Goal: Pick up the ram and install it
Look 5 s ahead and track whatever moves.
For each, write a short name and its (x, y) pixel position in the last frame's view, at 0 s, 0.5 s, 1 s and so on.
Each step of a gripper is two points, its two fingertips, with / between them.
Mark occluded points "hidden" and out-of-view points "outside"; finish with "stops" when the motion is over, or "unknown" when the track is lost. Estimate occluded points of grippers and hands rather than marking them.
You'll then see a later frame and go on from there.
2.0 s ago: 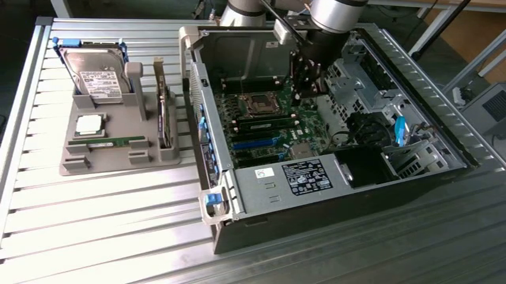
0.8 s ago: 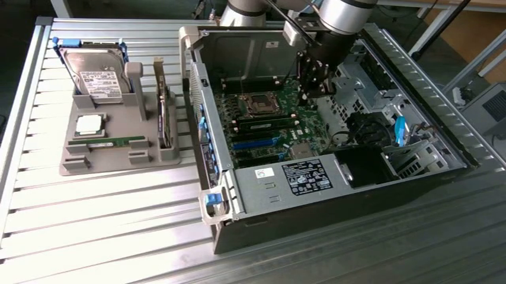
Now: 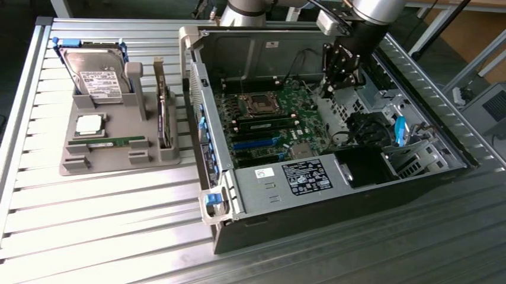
gripper: (325, 96)/(325, 96) (328, 94)/(328, 94) (331, 94)/(331, 94) (331, 94)/(331, 94) (323, 95)/(323, 95) (322, 95)/(322, 95) (322, 95)/(322, 95) (318, 95)/(318, 95) (312, 96)/(312, 96) (309, 96)/(309, 96) (306, 97)/(306, 97)

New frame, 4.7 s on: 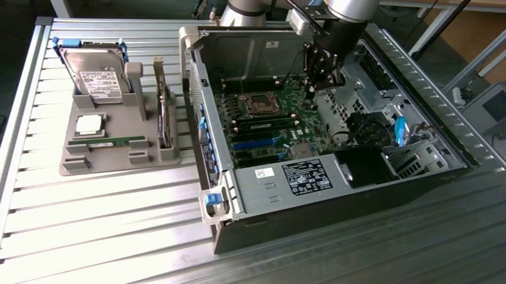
gripper: (308, 97)/(308, 97) (304, 97)/(304, 97) (300, 100)/(300, 100) (299, 102)/(299, 102) (298, 103)/(298, 103) (297, 105)/(297, 105) (296, 108)/(296, 108) (295, 110)/(295, 110) (294, 113)/(294, 113) (297, 116)/(297, 116) (296, 118)/(296, 118)

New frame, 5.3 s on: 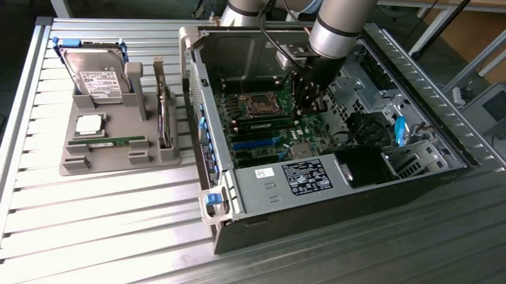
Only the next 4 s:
gripper: (296, 119)/(296, 119) (296, 117)/(296, 117) (284, 119)/(284, 119) (271, 120)/(271, 120) (260, 121)/(260, 121) (251, 123)/(251, 123) stops

